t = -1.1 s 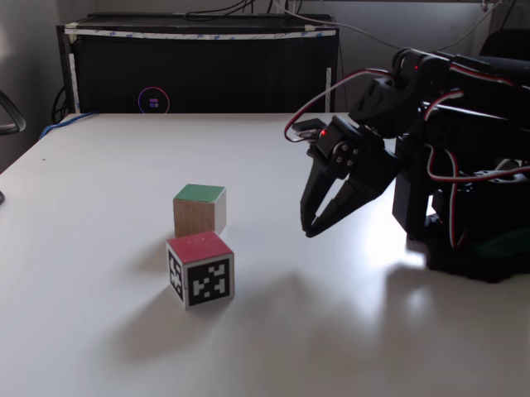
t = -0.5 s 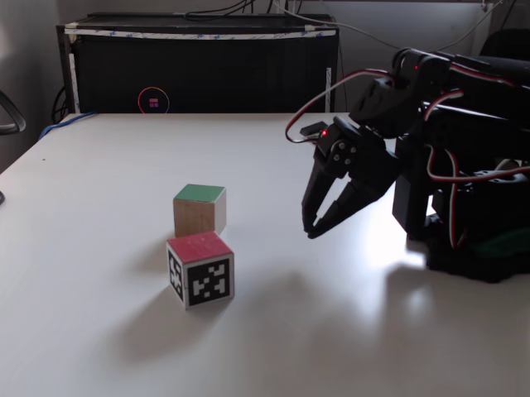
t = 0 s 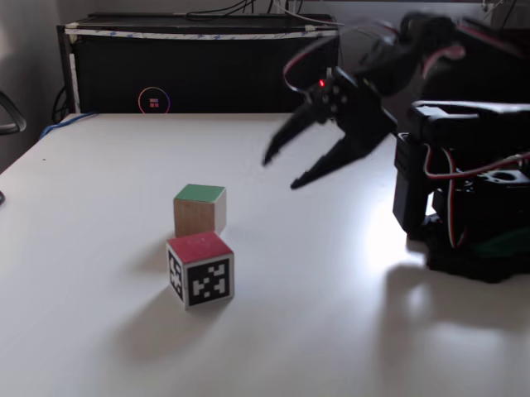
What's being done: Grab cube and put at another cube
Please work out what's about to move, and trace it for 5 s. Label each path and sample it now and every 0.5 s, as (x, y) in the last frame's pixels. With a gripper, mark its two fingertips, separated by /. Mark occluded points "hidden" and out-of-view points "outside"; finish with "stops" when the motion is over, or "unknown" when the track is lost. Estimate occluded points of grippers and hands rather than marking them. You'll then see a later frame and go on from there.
wooden cube with green top: (200, 213) (200, 213) (200, 213) (200, 213) (200, 213) (191, 208) (201, 177) (240, 180) (248, 215) (219, 208) (206, 211)
gripper: (292, 191)/(271, 174) (270, 166)/(210, 133) (241, 184)/(181, 167) (228, 201)/(169, 187) (220, 221)/(169, 211) (208, 221)/(176, 211) (219, 193)/(181, 178) (261, 197)/(214, 186) (271, 229)/(221, 224) (241, 218)/(191, 211) (233, 228)/(185, 223)

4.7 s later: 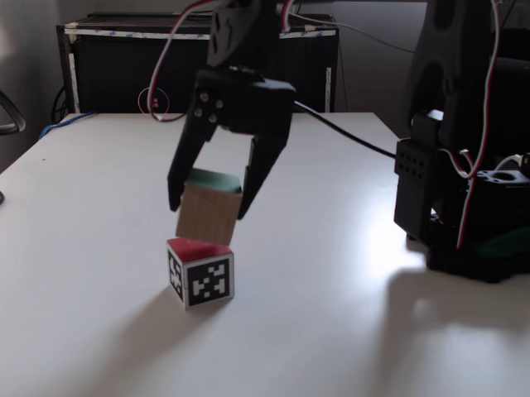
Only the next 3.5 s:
wooden cube with green top: (210, 206) (204, 214) (200, 219) (197, 222) stops
gripper: (233, 221)/(184, 214) (231, 229)/(183, 224) (223, 234)/(175, 228) (224, 235)/(173, 230) (227, 232)/(157, 227) (247, 202)/(160, 196) (304, 75)/(224, 18) (307, 143)/(259, 84)

